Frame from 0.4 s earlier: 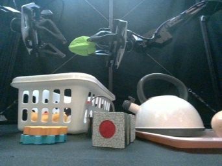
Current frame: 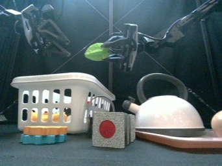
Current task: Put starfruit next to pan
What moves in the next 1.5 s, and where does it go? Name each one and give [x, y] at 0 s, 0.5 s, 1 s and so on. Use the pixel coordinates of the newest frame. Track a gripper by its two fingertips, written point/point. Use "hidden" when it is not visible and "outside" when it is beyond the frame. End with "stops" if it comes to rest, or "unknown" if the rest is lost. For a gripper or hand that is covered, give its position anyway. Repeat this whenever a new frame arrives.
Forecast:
green starfruit: [97, 52] [116, 78] [117, 94] [119, 109]
left gripper: [69, 42]/[70, 55] [76, 50]/[76, 59] [75, 50]/[75, 59] [74, 50]/[75, 59]
right gripper: [101, 46]/[104, 57] [116, 74]/[120, 81] [117, 90]/[122, 95] [119, 105]/[124, 110]

